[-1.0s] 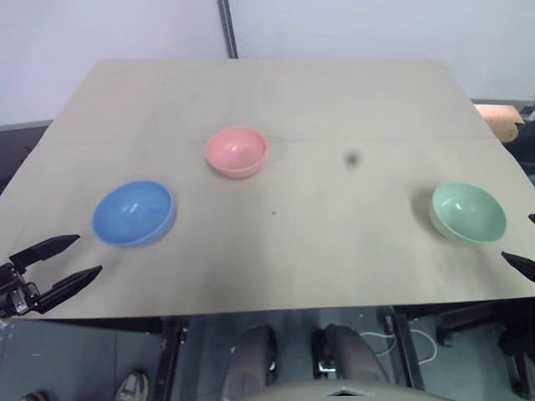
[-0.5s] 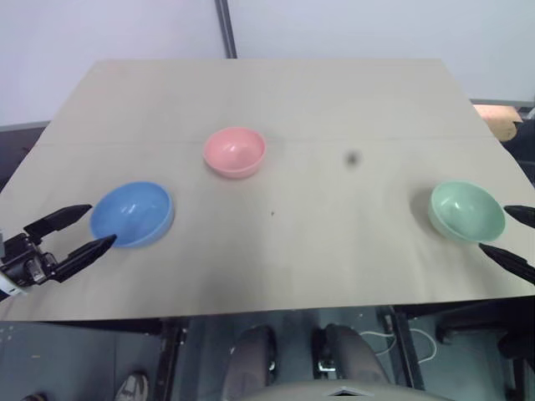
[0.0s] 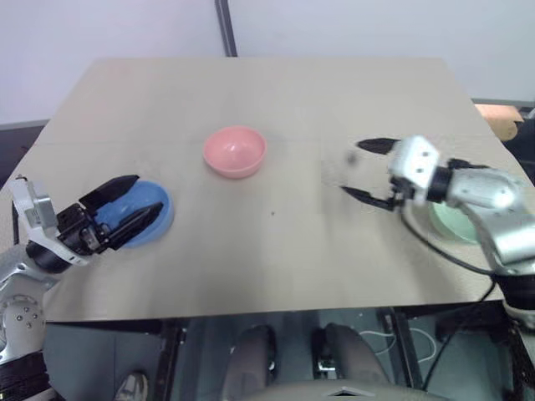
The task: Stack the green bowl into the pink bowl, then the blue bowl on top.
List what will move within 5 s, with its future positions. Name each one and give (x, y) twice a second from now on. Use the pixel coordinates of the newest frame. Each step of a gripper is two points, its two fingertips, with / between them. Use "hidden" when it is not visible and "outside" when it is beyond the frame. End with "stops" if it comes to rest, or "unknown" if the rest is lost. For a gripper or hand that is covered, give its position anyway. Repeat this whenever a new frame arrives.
pink bowl: (236, 152) (248, 150) (236, 152) (236, 152) (250, 149) (272, 180) (273, 193) (275, 192) stops
green bowl: (467, 213) (482, 221) (467, 213) (467, 213) (467, 213) (467, 213) (467, 213) (465, 211) (466, 210) (381, 170) (288, 176)
blue bowl: (133, 213) (145, 206) (133, 213) stops
left gripper: (139, 176)/(163, 204) (162, 150)/(198, 177) (220, 139)/(232, 167) (233, 155)/(244, 171) (243, 165)/(246, 174) (253, 193)/(252, 203) (267, 177)/(263, 209) (275, 141)/(281, 179) (270, 161)/(265, 200) (233, 150)/(243, 195) (177, 153)/(203, 186)
right gripper: (355, 144)/(340, 186) (294, 139)/(283, 180) (402, 178)/(377, 211) (414, 168)/(384, 200) (412, 165)/(382, 198) (413, 168)/(382, 200) (413, 172)/(382, 204) (446, 209)/(411, 224) (442, 213)/(429, 218) (364, 185)/(353, 192) (279, 177)/(269, 200)

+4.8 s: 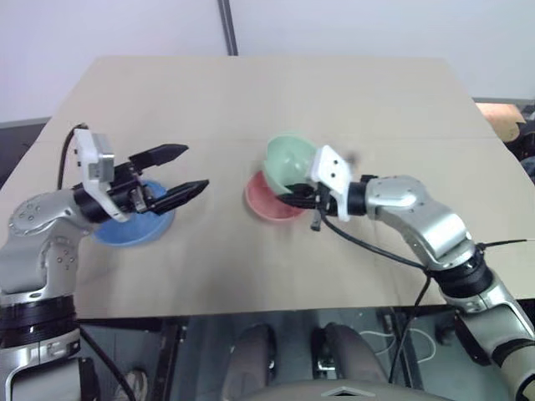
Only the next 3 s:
green bowl: (293, 166) (279, 190) stops
blue bowl: (133, 213) (133, 213) (129, 208) (154, 176) (235, 148) (267, 165) (279, 182)
left gripper: (188, 148)/(210, 181) (160, 161)/(194, 192) (144, 202)/(158, 218) (167, 197)/(174, 207) (236, 180)/(242, 187) (237, 163)/(249, 184) (210, 160)/(233, 195)
right gripper: (285, 186)/(276, 197) (270, 164)/(260, 204) (297, 174)/(290, 218) (310, 177)/(304, 223) (329, 179)/(318, 220) (352, 185)/(336, 221) (374, 190)/(354, 223)

